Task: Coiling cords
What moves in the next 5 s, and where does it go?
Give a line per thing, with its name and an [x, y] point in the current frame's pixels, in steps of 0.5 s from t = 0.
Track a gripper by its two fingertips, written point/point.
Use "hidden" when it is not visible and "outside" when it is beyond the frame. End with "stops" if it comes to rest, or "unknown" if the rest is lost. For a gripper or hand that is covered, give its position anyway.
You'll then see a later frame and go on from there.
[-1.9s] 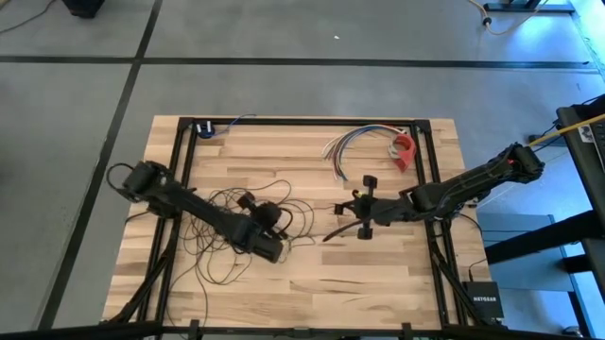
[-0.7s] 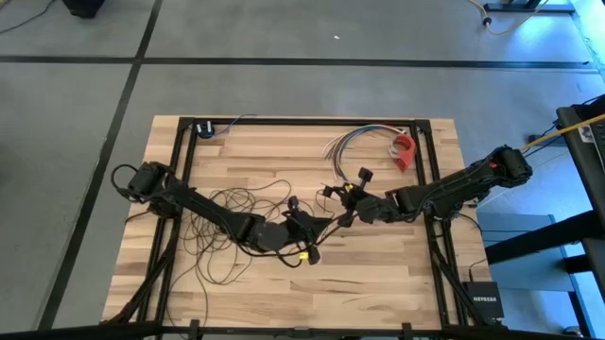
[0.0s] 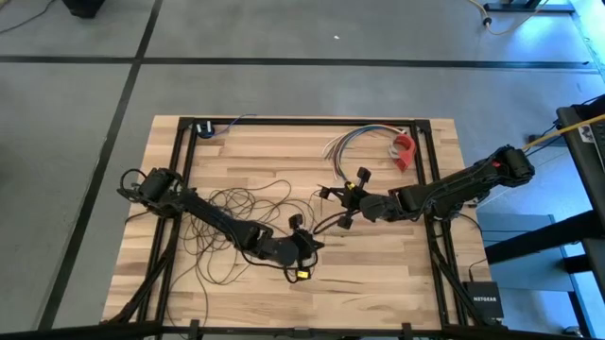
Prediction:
robot's left gripper: [323, 245]/[323, 246] [313, 238]/[313, 240] [302, 221]/[306, 232] [323, 209]/[328, 219] [331, 200]/[336, 208] [322, 196]/[322, 196] [323, 203]/[323, 203] [334, 211]/[334, 211] [327, 208]/[327, 208] [317, 202]/[317, 202] [320, 194]/[320, 194]

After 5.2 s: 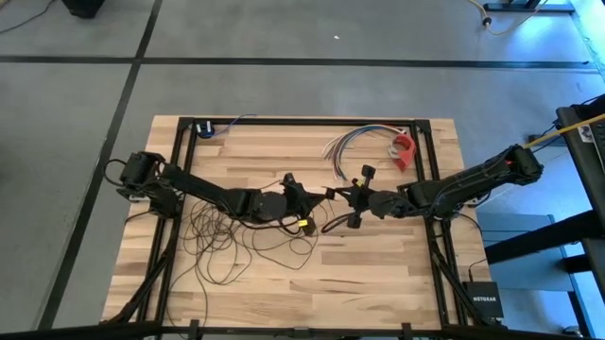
robot's left gripper: [326, 199]/[326, 199] [331, 201]/[331, 201] [328, 193]/[328, 193] [325, 185]/[325, 185] [337, 186]/[337, 186] [329, 190]/[329, 190] [321, 192]/[321, 192] [306, 187]/[306, 187] [303, 181]/[303, 181] [317, 182]/[317, 182] [331, 197]/[331, 197]
robot's right gripper: [336, 190]/[336, 189] [332, 183]/[332, 183] [331, 179]/[331, 179] [328, 172]/[328, 172] [325, 168]/[325, 168] [328, 165]/[328, 165] [329, 167]/[329, 167] [336, 177]/[336, 177] [338, 186]/[338, 186] [335, 183]/[335, 182] [325, 168]/[325, 167]

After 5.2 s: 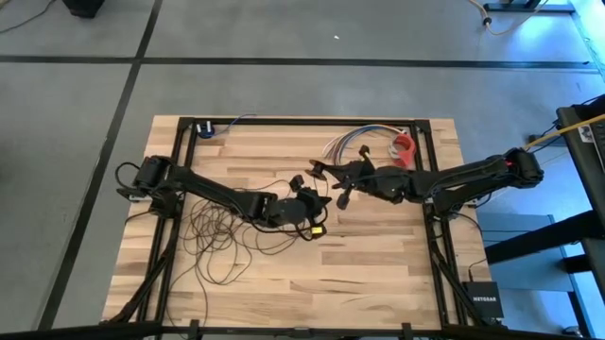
robot's left gripper: [331, 200]/[331, 200] [317, 195]/[317, 195] [315, 195]/[315, 195] [316, 195]/[318, 198] [316, 197]/[317, 201] [313, 203]/[314, 207] [313, 206]/[314, 209] [313, 209]/[314, 212] [313, 208]/[314, 210] [315, 209]/[315, 209] [307, 203]/[307, 203]

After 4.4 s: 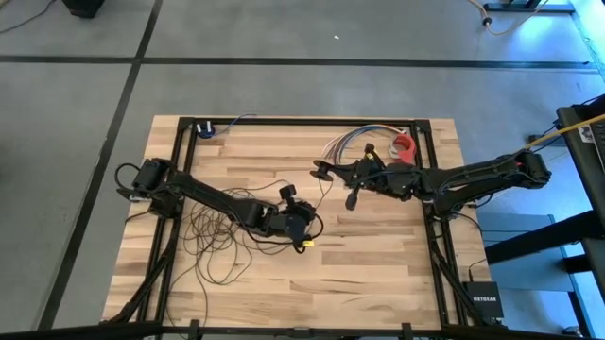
robot's left gripper: [315, 209]/[315, 209] [306, 203]/[306, 203] [297, 202]/[297, 202] [290, 193]/[290, 193] [293, 190]/[293, 190] [321, 200]/[321, 200] [326, 206]/[326, 206] [320, 197]/[320, 197] [311, 197]/[311, 197] [306, 197]/[306, 197] [308, 188]/[308, 188]
robot's right gripper: [330, 168]/[330, 168] [327, 172]/[327, 171] [330, 180]/[330, 180] [334, 194]/[334, 194] [338, 190]/[338, 190] [327, 181]/[327, 181] [322, 180]/[322, 179] [328, 180]/[328, 180] [333, 188]/[333, 188] [331, 192]/[331, 191] [333, 196]/[333, 196]

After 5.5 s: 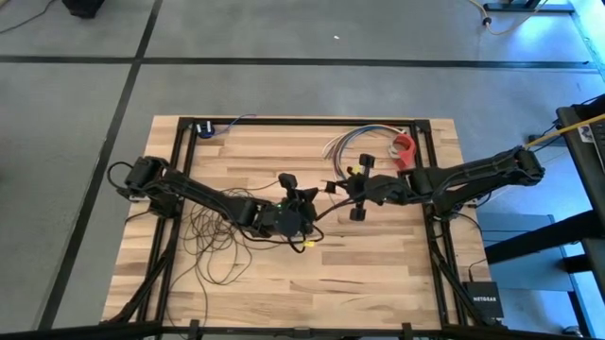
robot's left gripper: [317, 190]/[317, 190] [319, 193]/[319, 193] [311, 191]/[314, 196] [300, 195]/[303, 201] [305, 191]/[308, 199] [311, 186]/[315, 195] [313, 187]/[316, 192] [305, 188]/[305, 188] [293, 182]/[293, 182] [299, 188]/[299, 188] [309, 183]/[309, 184]

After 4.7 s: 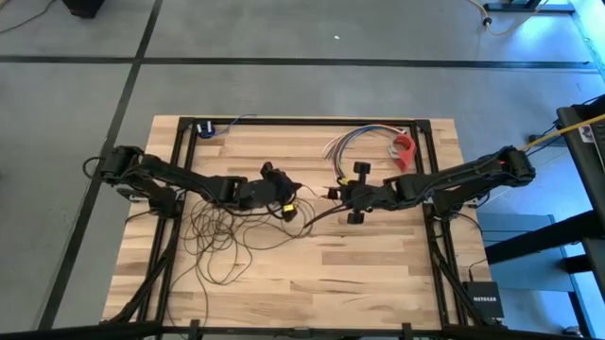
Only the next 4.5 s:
robot's left gripper: [302, 186]/[302, 187] [311, 186]/[311, 186] [320, 197]/[320, 197] [326, 204]/[326, 205] [325, 209]/[325, 210] [312, 205]/[315, 213] [291, 198]/[295, 206] [275, 197]/[279, 204] [277, 188]/[281, 196] [271, 186]/[275, 194]
robot's right gripper: [339, 189]/[339, 189] [335, 187]/[335, 187] [324, 177]/[324, 177] [318, 172]/[318, 172] stops

